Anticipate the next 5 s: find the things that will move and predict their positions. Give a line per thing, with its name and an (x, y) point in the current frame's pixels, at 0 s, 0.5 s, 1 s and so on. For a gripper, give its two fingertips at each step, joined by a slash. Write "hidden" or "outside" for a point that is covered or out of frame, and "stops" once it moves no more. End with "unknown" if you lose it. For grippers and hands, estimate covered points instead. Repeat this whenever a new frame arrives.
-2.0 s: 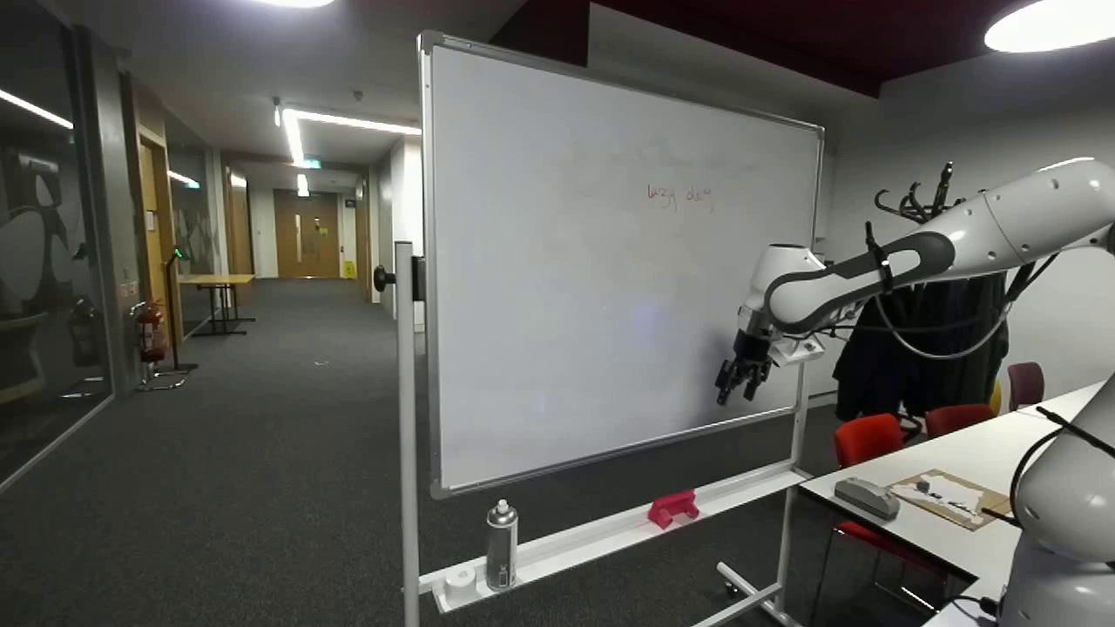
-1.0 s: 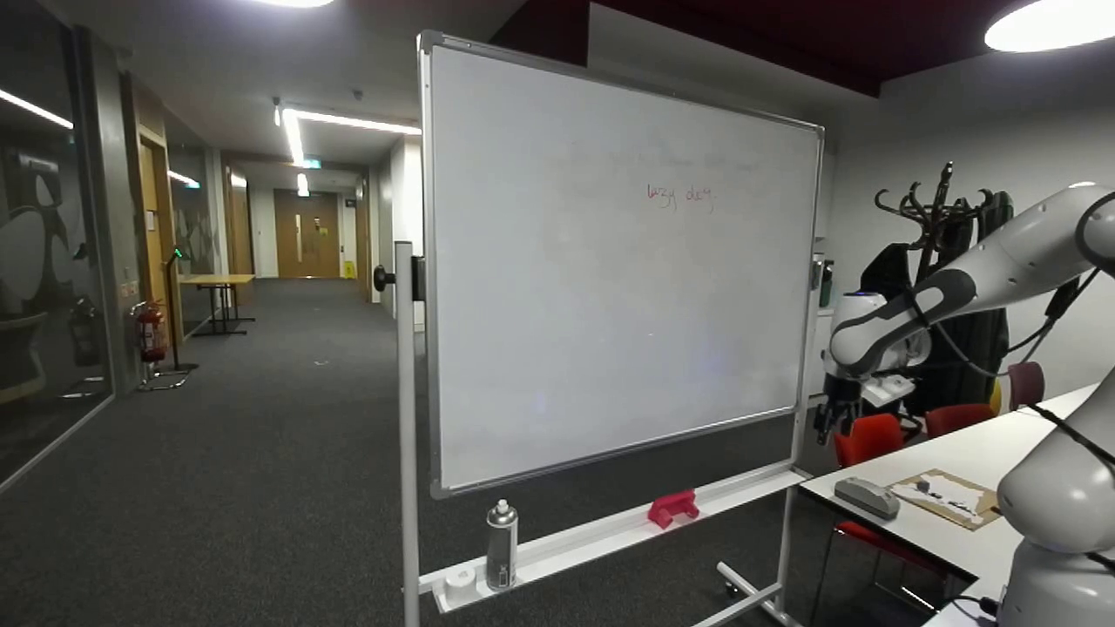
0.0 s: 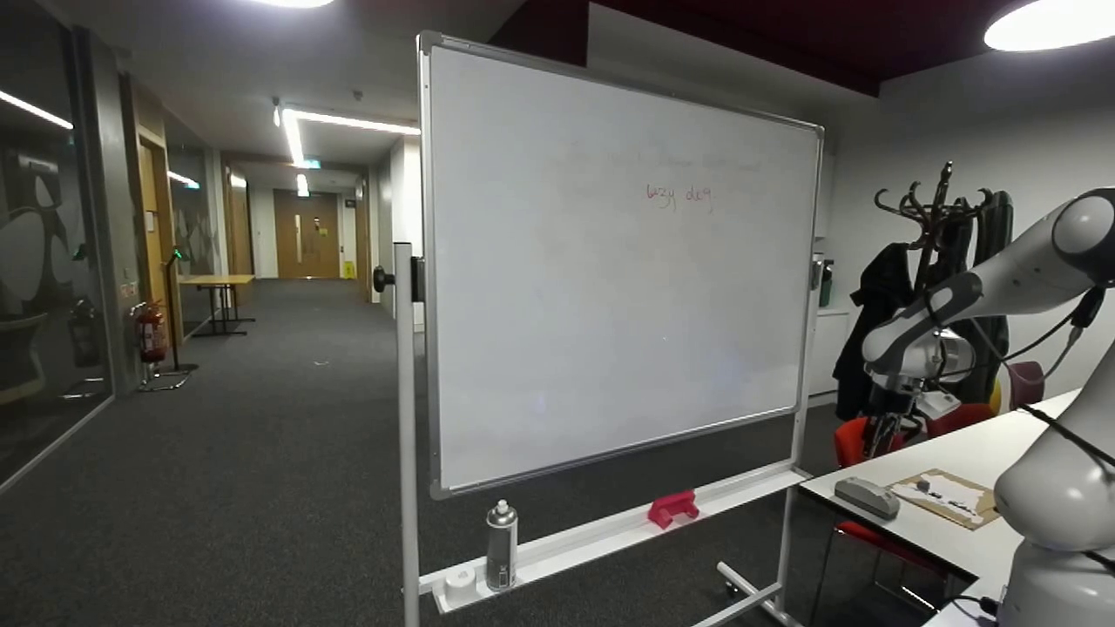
gripper: (882, 449)/(866, 458) (879, 435)/(863, 445) (895, 436)/(877, 446) (893, 450)/(875, 459) (888, 451)/(870, 460) (882, 461)/(865, 472) (882, 475)/(865, 487) (885, 481)/(868, 493) (877, 485)/(863, 496) (874, 488)/(865, 496) (871, 478)/(863, 487)

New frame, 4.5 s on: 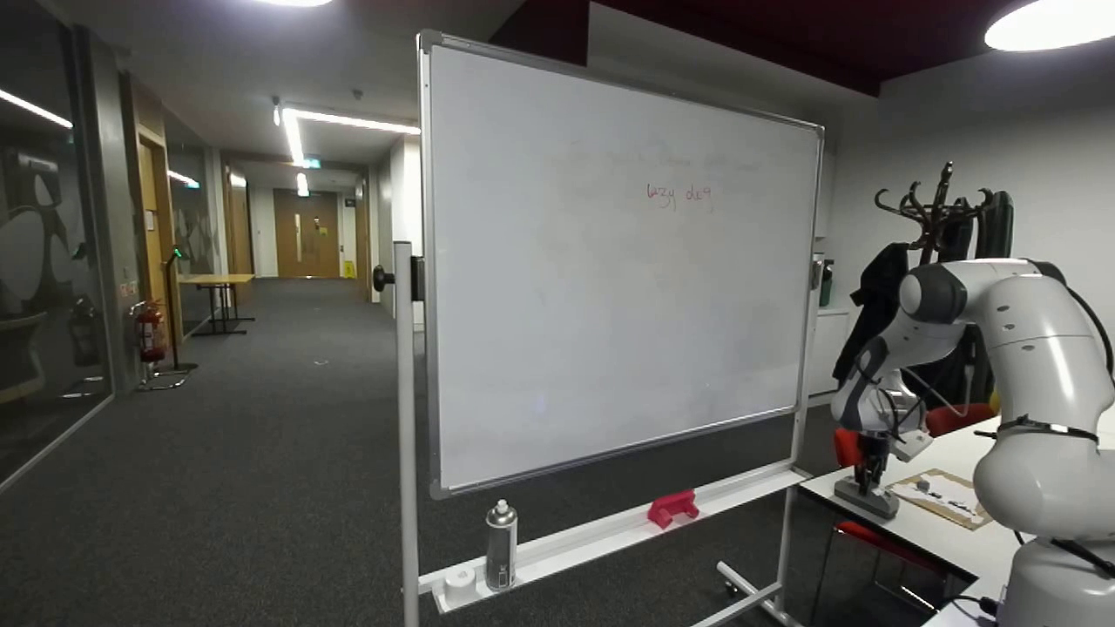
grey whiteboard eraser: (866, 498) (863, 484) (859, 470) (862, 470) (864, 473) (864, 474) (858, 467) (852, 450) (847, 431) (840, 425) (836, 418)
gripper: (874, 487)/(865, 495) (871, 477)/(862, 486) (865, 460)/(857, 470) (867, 458)/(860, 470) (870, 461)/(862, 473) (869, 461)/(862, 473) (868, 461)/(861, 473) (852, 437)/(845, 449) (860, 420)/(853, 434) (850, 418)/(844, 431) (840, 405)/(834, 418)

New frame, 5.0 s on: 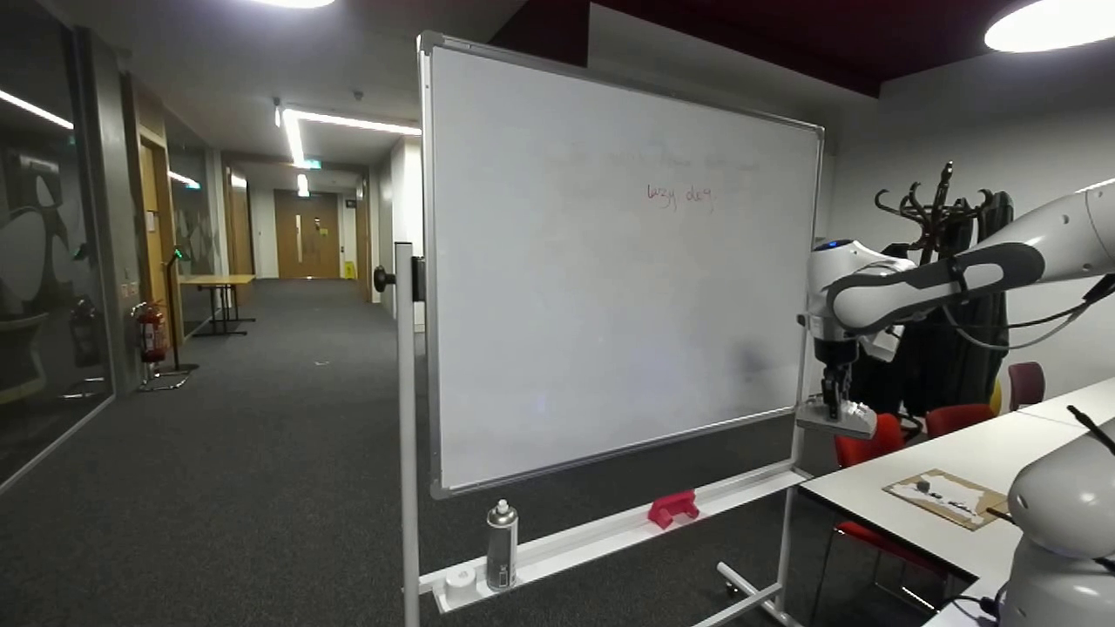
grey whiteboard eraser: (836, 418) (820, 409) (765, 348) (749, 312) (744, 308) (732, 261) (721, 214) (718, 212) (718, 209) (710, 206) (704, 198)
gripper: (840, 405)/(834, 418) (826, 397)/(820, 410) (776, 340)/(767, 349) (760, 304)/(750, 312) (756, 301)/(746, 309) (742, 239)/(729, 245) (735, 202)/(723, 211) (733, 206)/(722, 216) (732, 203)/(721, 214) (724, 201)/(713, 211) (714, 189)/(702, 200)

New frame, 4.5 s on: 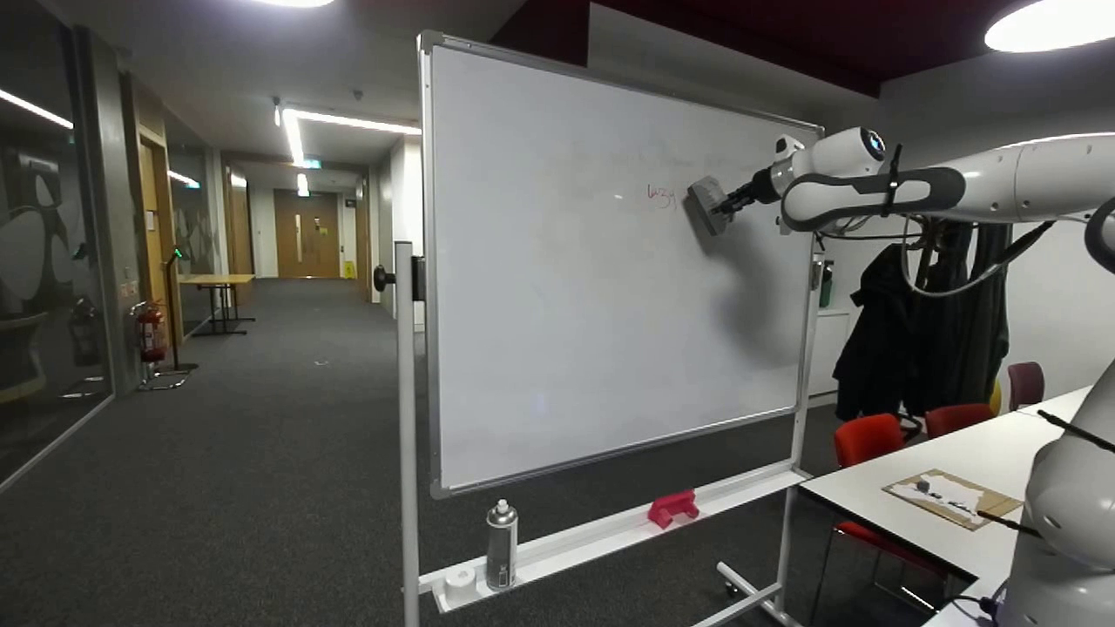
grey whiteboard eraser: (709, 206) (703, 198) (697, 190) (693, 185) (693, 185) (708, 177) (715, 171) (707, 171) (701, 172) (699, 176) (725, 179)
gripper: (723, 201)/(712, 211) (714, 188)/(702, 199) (711, 180)/(698, 190) (708, 182)/(696, 190) (708, 182)/(695, 190) (716, 178)/(703, 184) (755, 160)/(740, 164) (733, 164)/(719, 169) (710, 172)/(698, 180) (711, 174)/(699, 182) (739, 179)/(725, 183)

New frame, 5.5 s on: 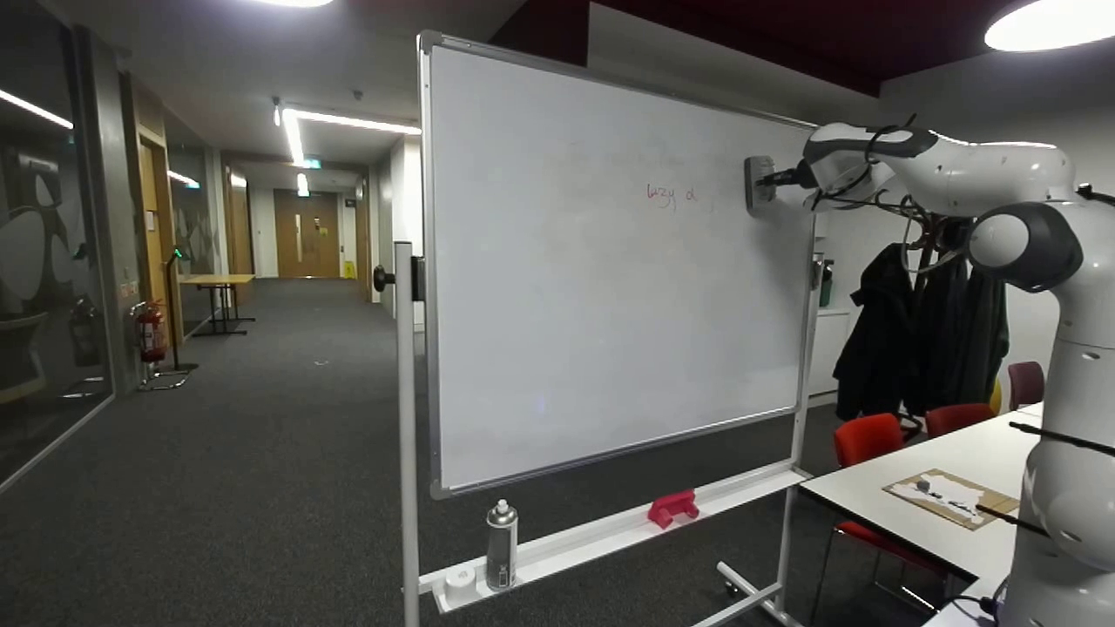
grey whiteboard eraser: (758, 185) (752, 183) (737, 181) (724, 179) (721, 179) (721, 180) (717, 180) (713, 182) (692, 199) (675, 213) (671, 218)
gripper: (772, 184)/(758, 185) (767, 182)/(753, 184) (748, 180)/(735, 185) (735, 177)/(723, 183) (734, 177)/(722, 183) (737, 177)/(724, 183) (734, 177)/(722, 184) (725, 181)/(713, 189) (705, 198)/(694, 206) (687, 213)/(677, 222) (683, 215)/(675, 226)

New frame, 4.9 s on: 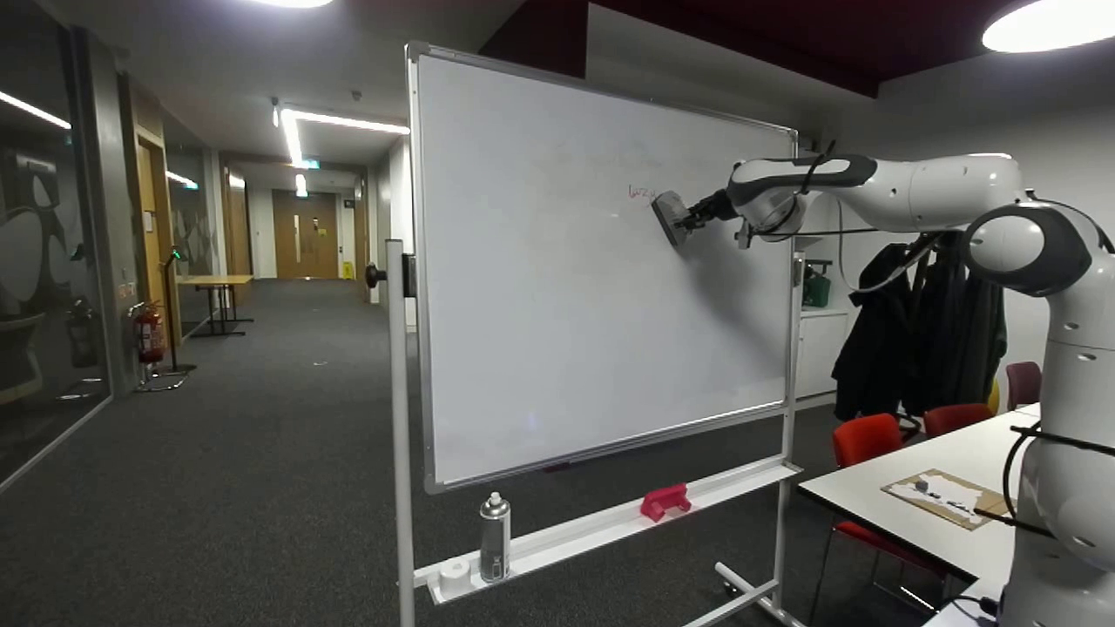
grey whiteboard eraser: (671, 218) (674, 215) (680, 201) (685, 192) (687, 185) (681, 183) (666, 190) (658, 196) (665, 186) (679, 165) (674, 169)
gripper: (683, 215)/(675, 226) (686, 212)/(677, 223) (693, 197)/(684, 208) (698, 188)/(689, 199) (705, 177)/(695, 187) (695, 178)/(684, 189) (676, 188)/(666, 199) (670, 193)/(660, 206) (677, 187)/(666, 198) (698, 157)/(685, 167) (686, 168)/(673, 179)

